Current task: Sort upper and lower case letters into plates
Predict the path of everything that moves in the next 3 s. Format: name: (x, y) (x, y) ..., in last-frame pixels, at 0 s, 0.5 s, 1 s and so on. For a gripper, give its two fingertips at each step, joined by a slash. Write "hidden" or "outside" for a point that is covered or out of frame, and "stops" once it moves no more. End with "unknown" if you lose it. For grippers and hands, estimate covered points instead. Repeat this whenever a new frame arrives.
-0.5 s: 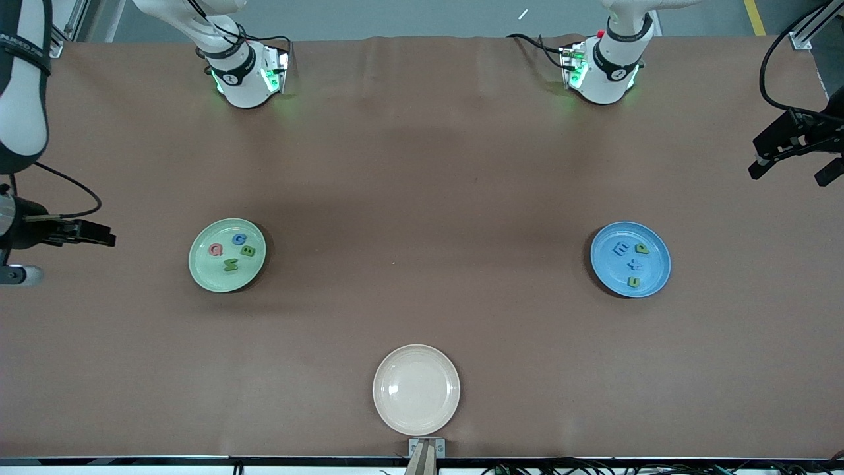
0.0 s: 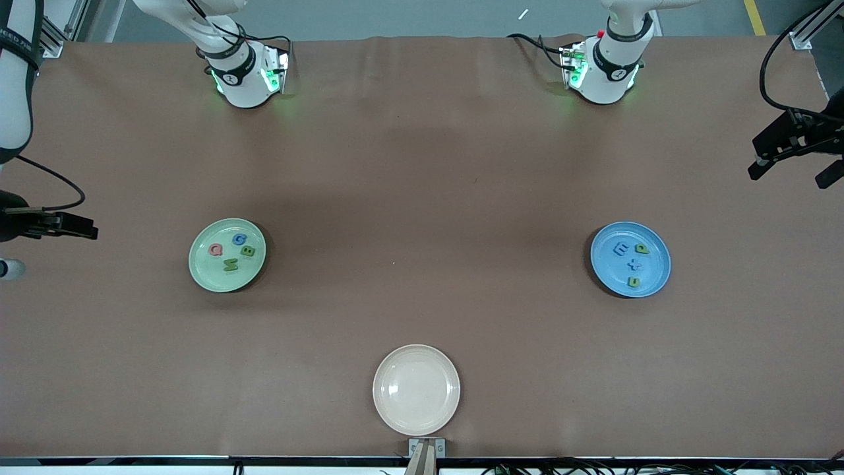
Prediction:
robot's left gripper: (753, 178)/(815, 186) (741, 199)/(808, 205) (744, 199)/(811, 205) stops
robot's right gripper: (42, 234)/(93, 234) (19, 230)/(72, 230) (28, 233)/(79, 233) (39, 236)/(88, 234) (41, 235)/(89, 233) (39, 224)/(88, 222) (19, 188)/(71, 185)

